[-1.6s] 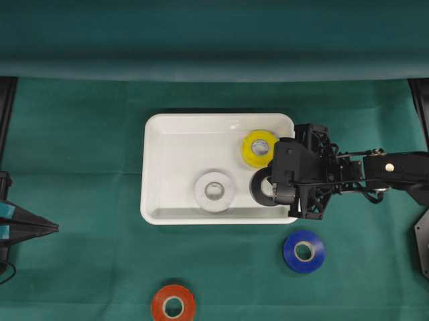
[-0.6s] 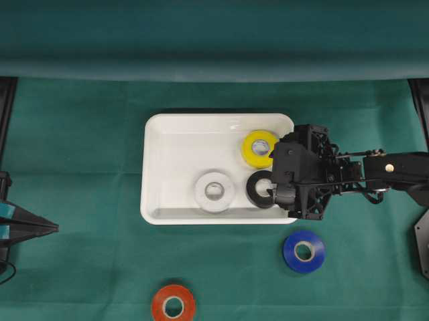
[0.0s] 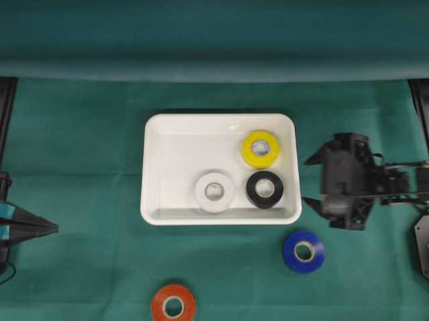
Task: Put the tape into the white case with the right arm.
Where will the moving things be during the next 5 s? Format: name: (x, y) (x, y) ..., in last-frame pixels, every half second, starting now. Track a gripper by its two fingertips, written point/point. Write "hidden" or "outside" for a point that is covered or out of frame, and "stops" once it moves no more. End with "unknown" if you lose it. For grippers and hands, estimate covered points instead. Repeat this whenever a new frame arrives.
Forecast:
right gripper: (304, 163)/(302, 198) (321, 169)/(318, 204) (335, 183)/(334, 219) (336, 224)/(344, 261) (327, 235)/(337, 272) (290, 240)/(300, 278) (241, 255)/(251, 290) (212, 274)/(222, 303) (183, 294)/(193, 316) (170, 304)/(179, 320) (169, 309)/(175, 320)

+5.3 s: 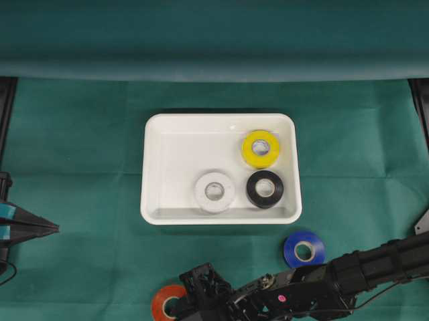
red tape roll: (173, 306) (170, 301) (170, 283) (169, 209) (178, 149) (180, 147) (183, 154) stops
right gripper: (169, 313)/(174, 320) (168, 306)/(174, 319) (169, 290)/(174, 306) (167, 215)/(170, 231) (175, 156)/(174, 172) (176, 148)/(175, 169) (183, 138)/(180, 176) (229, 147)/(229, 185) (283, 162)/(283, 199) (328, 174)/(326, 211) (344, 187)/(344, 224)

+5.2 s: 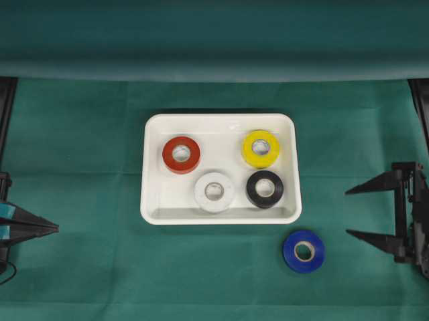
blue tape roll: (304, 251) (304, 251) (304, 251) (304, 251) (304, 251) (304, 251) (301, 252) (298, 253) (290, 255) (277, 257) (264, 260)
right gripper: (345, 193)/(346, 231) (346, 221)/(352, 257) (335, 236)/(345, 271) (316, 244)/(328, 279) (306, 249)/(318, 283) (300, 251)/(312, 284) (296, 255)/(306, 279) (294, 257)/(302, 275) (287, 260)/(294, 277) (277, 263)/(283, 280) (265, 266)/(271, 283)

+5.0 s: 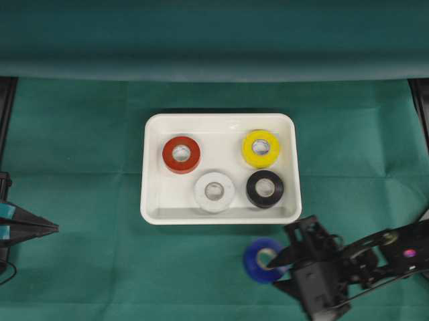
blue tape roll: (265, 260) (234, 254) (227, 203) (226, 154) (226, 141) (223, 146) (219, 152) stops
right gripper: (267, 266)/(272, 283) (235, 260)/(240, 276) (227, 210)/(230, 225) (225, 159)/(226, 175) (225, 146)/(225, 162) (235, 145)/(235, 169) (254, 146)/(254, 180) (295, 158)/(294, 192) (331, 169)/(330, 203) (336, 207)/(342, 243) (336, 243)/(348, 280)

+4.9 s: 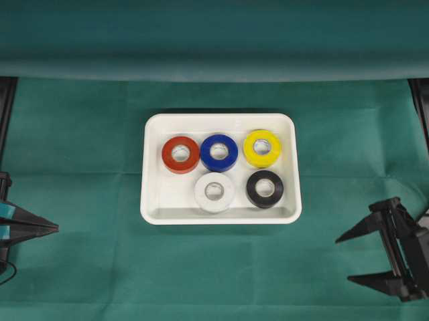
right gripper: (335, 241)/(347, 278) (322, 257)/(336, 293) (284, 286)/(301, 320) (243, 320)/(260, 320) (210, 320)/(227, 320) (206, 320)/(223, 320) (205, 320)/(217, 320) (204, 320)/(213, 320) (202, 320)/(211, 320) (200, 320)/(208, 320) (190, 287)/(196, 294)

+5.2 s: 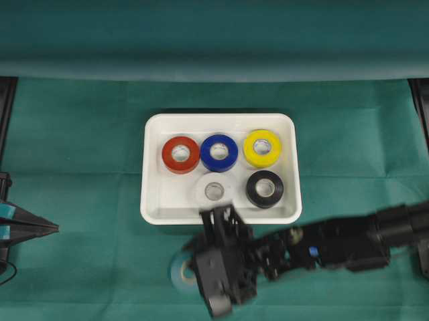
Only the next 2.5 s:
teal tape roll: (191, 272) (185, 206) (184, 189) (182, 188) (174, 187) (178, 189)
right gripper: (182, 249)/(187, 265) (180, 183)/(182, 198) (182, 166)/(181, 181) (181, 164)/(181, 183) (186, 156)/(187, 191) (216, 156)/(217, 191)

